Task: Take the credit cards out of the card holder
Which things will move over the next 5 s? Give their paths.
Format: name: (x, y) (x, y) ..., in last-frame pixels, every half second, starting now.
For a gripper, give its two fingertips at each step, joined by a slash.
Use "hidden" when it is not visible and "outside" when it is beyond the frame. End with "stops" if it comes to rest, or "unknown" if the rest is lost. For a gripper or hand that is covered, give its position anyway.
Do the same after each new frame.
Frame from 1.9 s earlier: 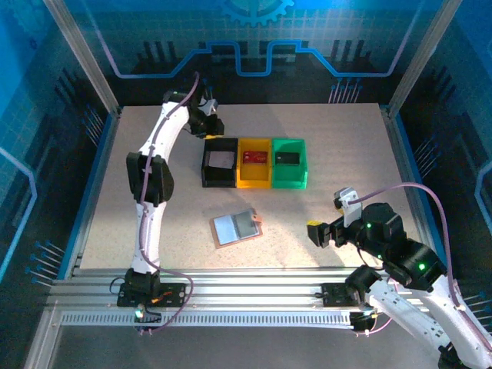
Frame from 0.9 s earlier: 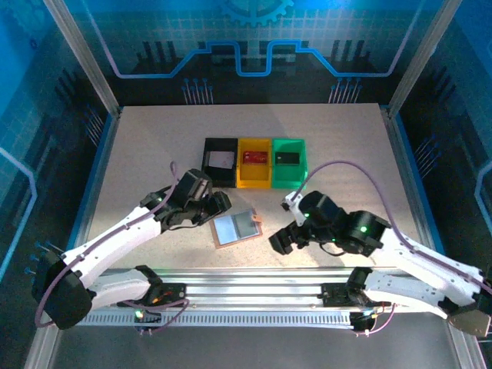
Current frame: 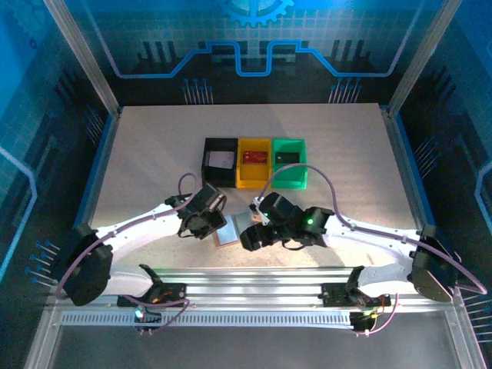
robot's left gripper: (209, 227)/(219, 220) (213, 230)/(218, 226) (218, 227)/(222, 225) stops
robot's right gripper: (245, 239)/(262, 231) (243, 235)/(253, 231) (244, 233)/(252, 231) (251, 229)/(260, 227) (257, 229)/(267, 228) (258, 229)/(266, 228) (259, 229)/(265, 228) (259, 230)/(264, 229) (260, 230)/(262, 230) (260, 228)/(261, 228) (255, 226)/(257, 226)

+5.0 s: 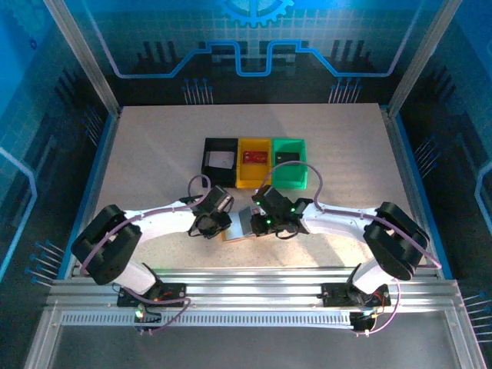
robot's left gripper: (221, 227)/(225, 224) (221, 227)/(225, 224) (221, 227)/(225, 224) (221, 227)/(225, 224) (221, 227)/(225, 224) (221, 227)/(225, 224) (221, 229)/(225, 227) (213, 229)/(218, 225) (206, 229)/(211, 225) (213, 233)/(218, 229) (217, 235)/(222, 232)
robot's right gripper: (255, 226)/(257, 226) (252, 226)/(255, 226) (251, 228)/(253, 227) (250, 227)/(253, 226) (248, 228)/(252, 227) (247, 229)/(251, 228) (242, 227)/(247, 225) (241, 229)/(245, 227) (242, 229)/(247, 227) (257, 224)/(264, 222) (257, 228)/(264, 226)

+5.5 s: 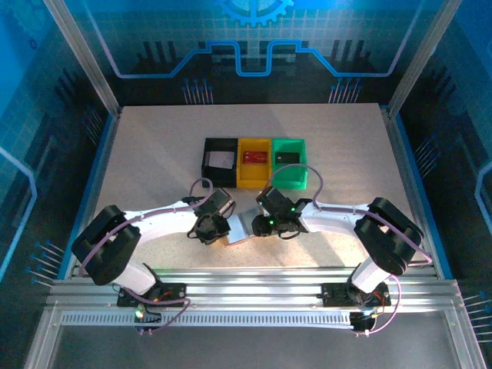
robot's left gripper: (218, 236)/(223, 233) (218, 236)/(223, 233) (218, 236)/(223, 233) (218, 236)/(223, 233) (218, 236)/(223, 233) (218, 235)/(223, 232) (216, 234)/(222, 230) (206, 230)/(212, 225) (204, 231)/(210, 226) (213, 236)/(220, 232) (221, 234)/(227, 230)
robot's right gripper: (257, 229)/(265, 227) (259, 227)/(267, 225) (259, 228)/(265, 226) (258, 230)/(263, 229) (251, 229)/(256, 227) (244, 229)/(249, 228) (238, 231)/(244, 229) (232, 235)/(238, 232) (230, 237)/(239, 233) (238, 220)/(245, 218) (244, 225)/(249, 224)

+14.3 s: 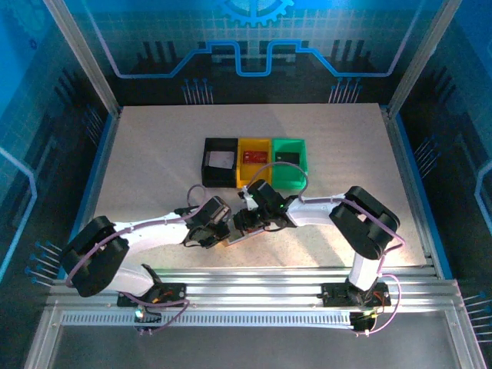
robot's right gripper: (236, 224)/(239, 223) (238, 224)/(242, 223) (238, 224)/(242, 223) (240, 223)/(245, 222) (240, 224)/(244, 223) (239, 225)/(243, 224) (239, 225)/(242, 224) (240, 225)/(242, 224) (242, 225)/(242, 225) (250, 225)/(250, 225) (245, 225)/(251, 224)

